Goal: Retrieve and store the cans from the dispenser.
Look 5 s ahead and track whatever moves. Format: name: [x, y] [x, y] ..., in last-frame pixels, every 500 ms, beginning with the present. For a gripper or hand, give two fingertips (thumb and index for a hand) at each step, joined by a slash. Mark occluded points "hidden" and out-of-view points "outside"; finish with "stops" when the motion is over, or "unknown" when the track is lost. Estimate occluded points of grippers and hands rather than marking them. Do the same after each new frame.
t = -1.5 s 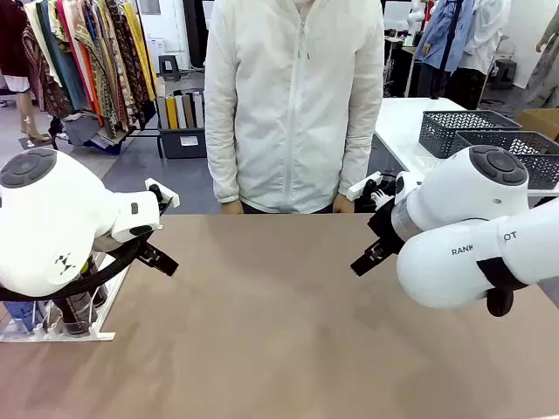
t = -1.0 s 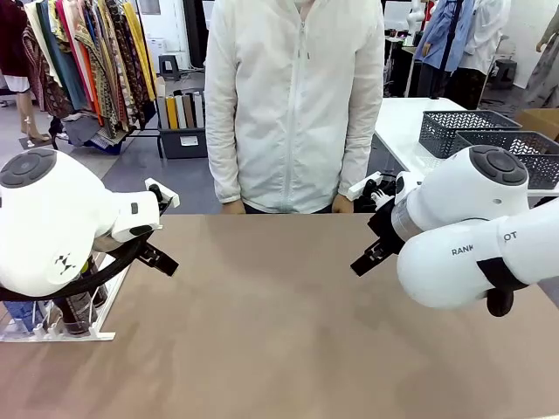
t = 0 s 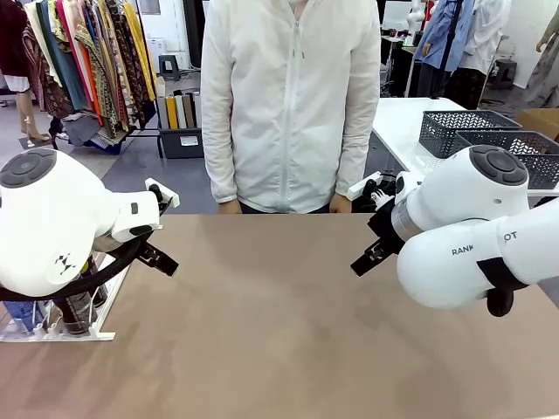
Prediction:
dark gray perforated basket: [510, 160] [510, 160] [510, 160] [510, 160] [510, 160] [517, 170] [469, 227] [433, 258] [425, 264] stops
hand on the left: [241, 220]/[235, 232] [272, 217]/[266, 230] [303, 215]/[298, 228] [334, 212]/[329, 225] [444, 171]/[452, 182] [478, 154]/[495, 168] [400, 174]/[404, 195] [363, 190]/[363, 214] [295, 190]/[290, 196] [248, 216]/[242, 228] [239, 218]/[233, 230]
hand on the right: [331, 211]/[338, 223] [351, 198]/[359, 209] [372, 186]/[380, 196] [392, 173]/[401, 182] [438, 140]/[448, 146] [461, 134]/[472, 138] [454, 171]/[465, 173] [432, 189]/[445, 199] [371, 197]/[377, 202] [347, 212]/[353, 224] [341, 218]/[348, 230]
robot's left gripper: [173, 272]/[144, 254] [184, 280]/[155, 263] [173, 240]/[145, 245] outside outside outside outside [11, 224]/outside outside outside outside
robot's right gripper: [384, 248]/[356, 269] [383, 262]/[354, 279] [405, 242]/[392, 226] [556, 227]/outside outside outside stops

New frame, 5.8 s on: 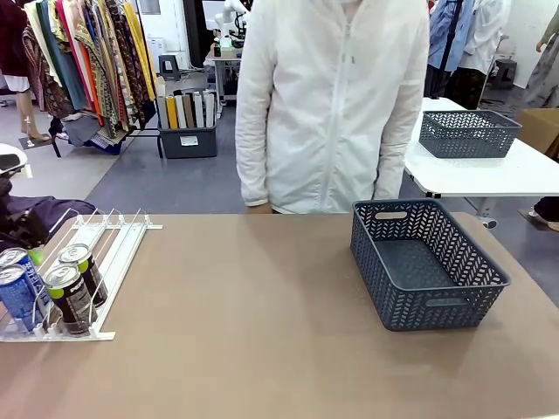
blue Pocari Sweat can: [20, 298] [20, 298] [20, 298] [20, 298] [19, 296] [2, 285] hidden hidden [94, 189] [227, 209] [254, 253]
blue Pocari Sweat can: [24, 278] [24, 278] [24, 278] [24, 278] [24, 278] [16, 289] [11, 303] stops
hand on the left: [272, 219]/[266, 231] [277, 219]/[271, 231] [269, 220]/[263, 232] [261, 223]/[255, 235] [258, 224]/[252, 235] [257, 224]/[251, 236] [258, 224]/[252, 236] [258, 224]/[252, 236] [257, 223]/[250, 235] [255, 222]/[249, 234] outside
robot's left gripper: [37, 263]/outside [40, 273]/outside [41, 276]/outside [33, 283]/outside [31, 283]/outside outside outside outside [70, 148]/[42, 153] [244, 193]/[220, 190] [267, 248]/[246, 239]

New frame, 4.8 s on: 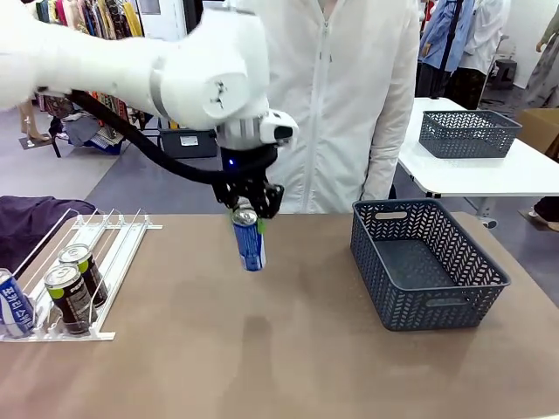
blue Pocari Sweat can: [249, 239] [262, 273] [259, 276] [261, 277] [261, 277] [261, 277] [307, 243] [396, 218] [412, 232] stops
hand on the left: outside outside outside outside [272, 197]/[267, 209] [275, 242]/[263, 256] [316, 221]/[309, 237] [405, 198]/[411, 212] [389, 195]/[390, 204] [326, 185]/[322, 193] [264, 205]/[259, 216]
robot's left gripper: [261, 229]/[238, 221] [274, 265]/[253, 255] [271, 267]/[251, 258] [279, 260]/[247, 247] [255, 190]/[216, 191] [72, 132]/[55, 164] outside outside outside outside outside

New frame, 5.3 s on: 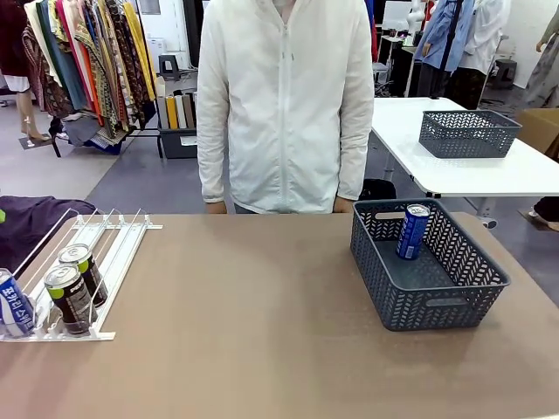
blue Pocari Sweat can: [11, 303] [11, 303] [11, 303] [11, 303] [11, 303] [11, 303] [11, 303] [9, 293] [0, 250] [0, 258] [9, 237]
hand on the left: [226, 217]/[221, 230] [229, 222]/[223, 234] [232, 224]/[226, 236] [239, 222]/[233, 234] [254, 219]/[247, 232] [267, 217]/[261, 230] [277, 214]/[272, 226] [281, 210]/[276, 223] [274, 213]/[269, 225] [268, 216]/[262, 229] [266, 218]/[260, 231]
hand on the right: [335, 213]/[341, 225] [338, 215]/[344, 227] [340, 215]/[346, 227] [341, 214]/[347, 226] [350, 215]/[356, 227] outside outside outside outside outside outside
robot's left gripper: outside [5, 225]/outside [12, 245]/outside [14, 280]/outside [23, 292]/outside [25, 291]/outside [18, 294]/outside [15, 285]/outside outside outside outside

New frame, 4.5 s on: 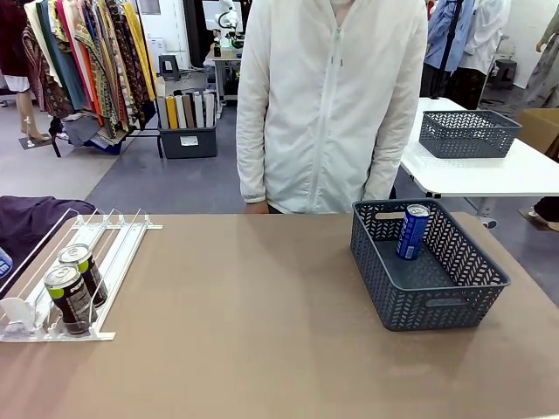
blue Pocari Sweat can: [0, 258] [9, 237] [97, 216] [186, 233] [241, 275] [262, 294] [261, 295] [275, 282] [311, 248] [347, 215] [366, 208]
hand on the left: [268, 216]/[262, 229] [266, 218]/[260, 231] [264, 220]/[257, 232] outside outside outside outside outside outside [362, 171]/[362, 191] [345, 179]/[343, 196]
robot's left gripper: outside outside [84, 181]/[52, 181] [218, 235]/[194, 228] [268, 288]/[247, 278] [272, 290]/[250, 280] [279, 288]/[246, 271] [272, 255]/[234, 239] [165, 189]/[131, 193] outside outside

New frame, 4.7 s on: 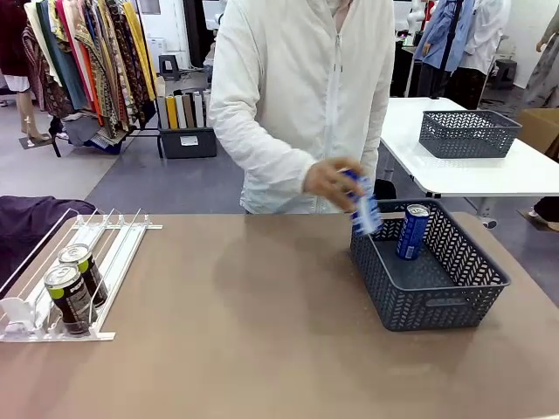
dark gray perforated basket: [425, 264] [425, 264] [425, 264] [425, 264] [425, 264] [425, 264] [425, 264] [422, 259] [416, 227] [452, 163] [487, 160]
blue Pocari Sweat can: [412, 232] [412, 232] [412, 232] [412, 232] [412, 232] [412, 232] [412, 232] [410, 230] [407, 209] [442, 157] [480, 154]
blue Pocari Sweat can: [361, 202] [369, 212] [377, 223] [385, 233] [385, 233] [385, 233] [385, 233] [383, 230] [383, 210] [426, 159] [473, 159]
hand on the left: [362, 171]/[362, 191] [333, 184]/[331, 200] [303, 196]/[299, 208] [273, 209]/[267, 216] [278, 212]/[272, 222] [282, 214]/[276, 226] [295, 210]/[289, 225] [354, 196]/[348, 225] [359, 185]/[365, 211] [418, 153]/[429, 168] [478, 155]/[484, 162]
hand on the right: outside outside outside outside outside outside [384, 206]/[392, 219] [436, 190]/[450, 209] [401, 176]/[415, 178] [404, 129]/[414, 130] [431, 133]/[440, 134]
robot's left gripper: outside outside outside outside outside [60, 243]/[14, 245] [76, 256]/[28, 258] [80, 271]/[33, 274] [90, 287]/[45, 290] [86, 290]/[52, 292] [81, 288]/[50, 290]

